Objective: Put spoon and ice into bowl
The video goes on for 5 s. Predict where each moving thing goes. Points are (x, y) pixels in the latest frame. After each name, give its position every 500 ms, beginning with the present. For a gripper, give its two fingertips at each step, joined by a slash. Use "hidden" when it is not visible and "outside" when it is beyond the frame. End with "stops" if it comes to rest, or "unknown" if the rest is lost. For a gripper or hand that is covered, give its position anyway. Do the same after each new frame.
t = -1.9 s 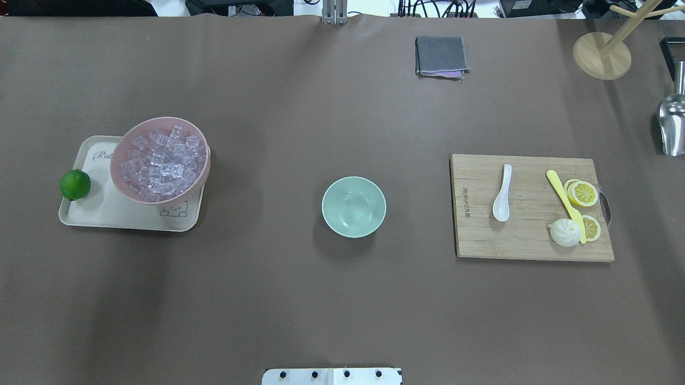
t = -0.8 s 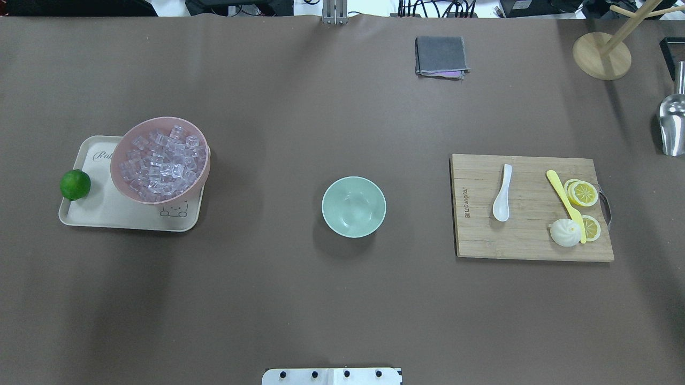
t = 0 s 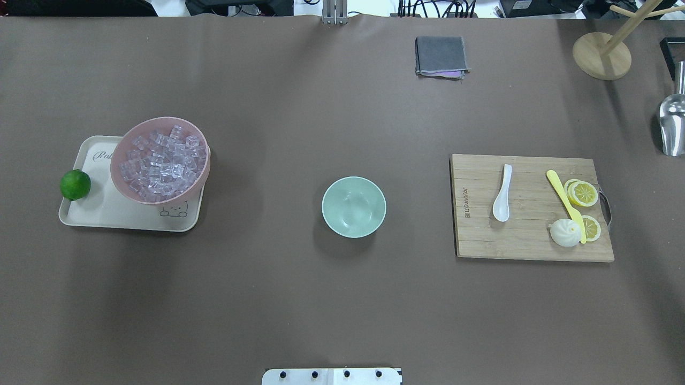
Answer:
robot's left gripper: outside outside outside (46, 83)/(81, 90) (121, 121)/(156, 130) (145, 143)/(174, 151) (144, 149)/(169, 156) (146, 151)/(168, 157) (146, 151)/(167, 158) (151, 152)/(162, 155) (156, 147)/(166, 150)
robot's right gripper: outside outside outside outside (674, 121)/outside stops

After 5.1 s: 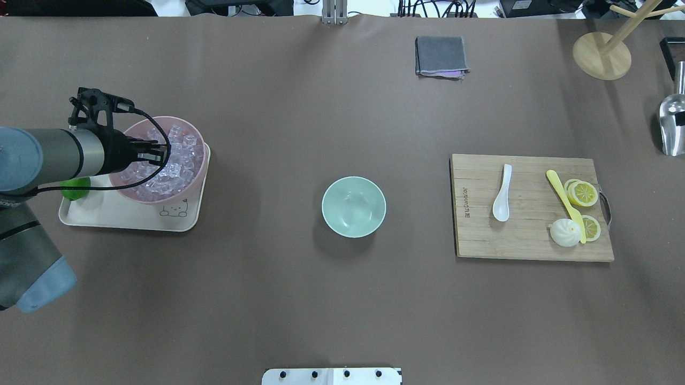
clear ice cube: (164, 153) (216, 161) (300, 191) (349, 216) (355, 219) (348, 206) stops
robot's left gripper: (158, 146)/(169, 149) (200, 140)/(211, 141) (290, 178)/(301, 178) (337, 208)/(348, 209) (341, 209)/(354, 209) (322, 194)/(361, 195) (222, 137)/(267, 141) (2, 69)/(49, 89) outside outside outside
robot's right gripper: (675, 125)/outside (675, 125)/outside (674, 125)/outside (673, 125)/outside (672, 126)/outside (663, 128)/outside (604, 142)/(649, 144) (535, 169)/(578, 171) (499, 183)/(538, 186) (491, 185)/(520, 191) (493, 188)/(512, 192)

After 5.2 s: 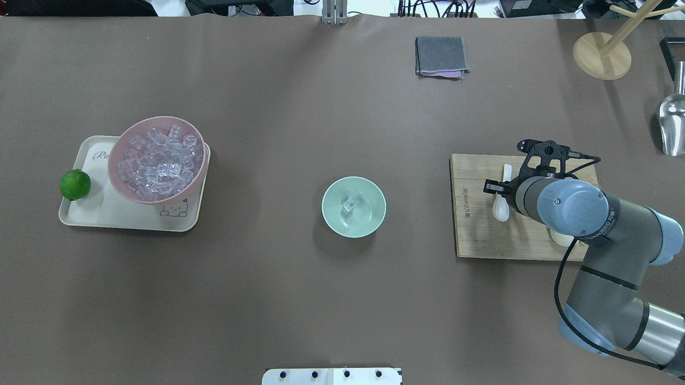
white ceramic spoon: (503, 197) (500, 195) (460, 191) (421, 188) hidden hidden hidden (362, 204) stops
robot's right gripper: (496, 189)/(509, 192) (496, 188)/(503, 190) (460, 177)/(468, 178) (406, 181)/(414, 184) (367, 185)/(374, 190) (364, 182)/(379, 191) (363, 158)/(402, 175) (413, 132)/(458, 138) (541, 110)/(589, 103) outside outside

